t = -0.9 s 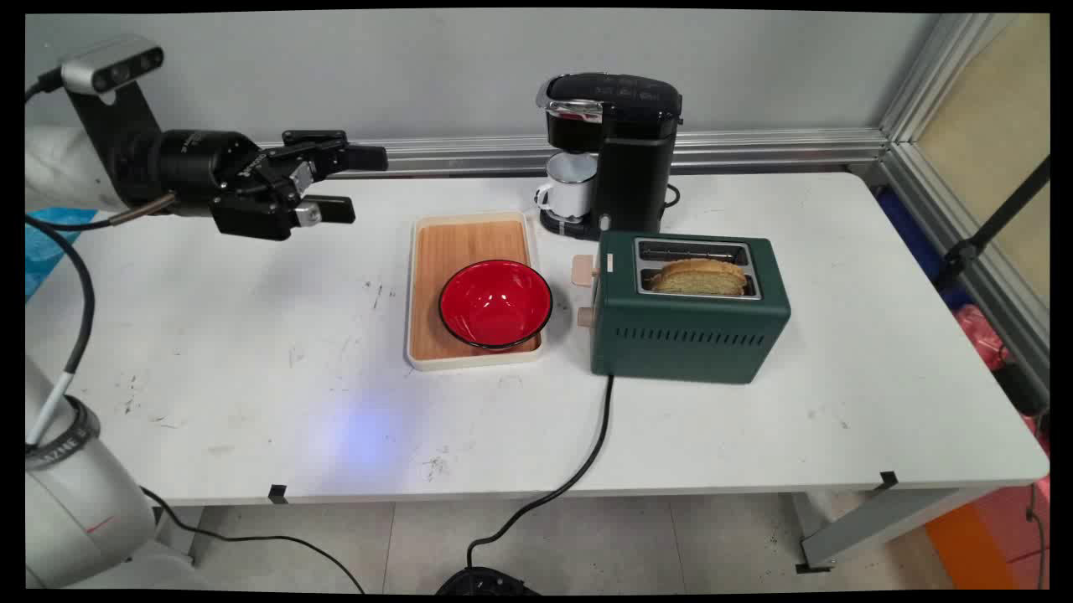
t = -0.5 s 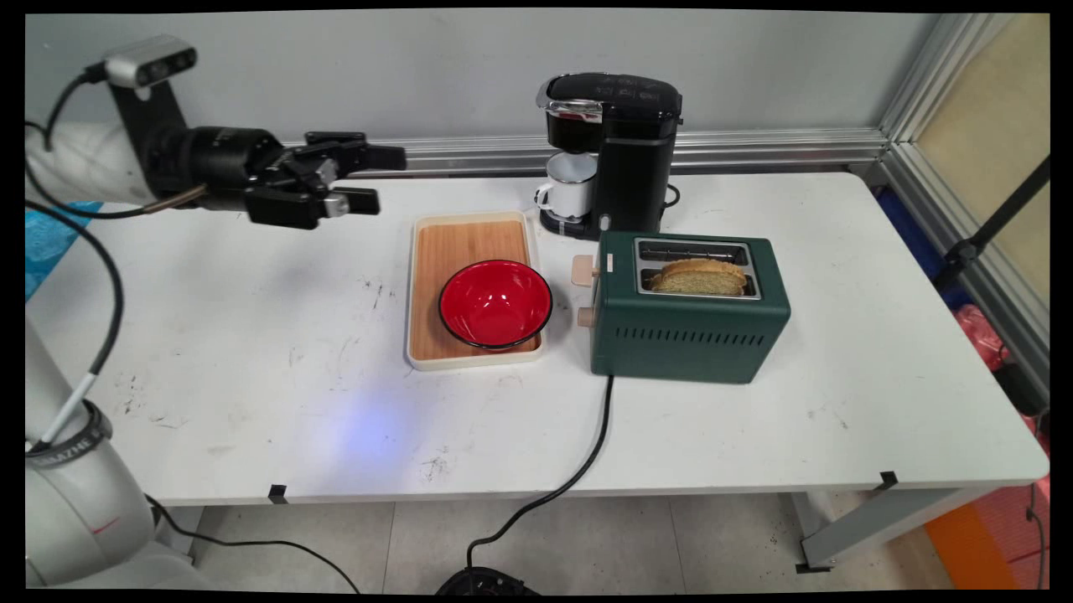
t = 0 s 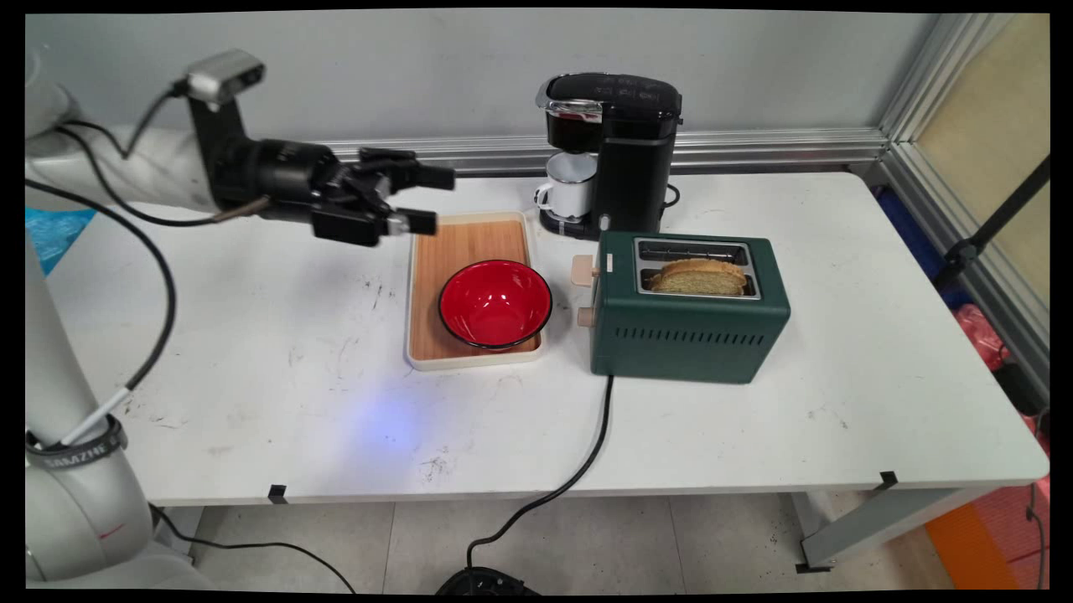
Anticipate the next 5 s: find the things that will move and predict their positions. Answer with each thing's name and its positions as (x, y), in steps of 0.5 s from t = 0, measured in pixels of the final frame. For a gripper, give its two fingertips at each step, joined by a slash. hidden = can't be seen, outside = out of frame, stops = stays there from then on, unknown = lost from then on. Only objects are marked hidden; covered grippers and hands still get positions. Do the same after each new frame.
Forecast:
beige toaster lever: (583, 270) (583, 270) (583, 270) (583, 270) (583, 270) (583, 270) (583, 270) (583, 271) (582, 280) (582, 289) (582, 296)
black two-finger gripper: (434, 224)/(454, 179) (491, 256)/(502, 201) (525, 262)/(530, 211) (554, 253)/(556, 233) (563, 250)/(565, 238) (574, 249)/(576, 242) (584, 255)/(586, 249) (589, 266)/(591, 259) (590, 277)/(592, 270) (589, 286)/(590, 279) (585, 293)/(587, 286)

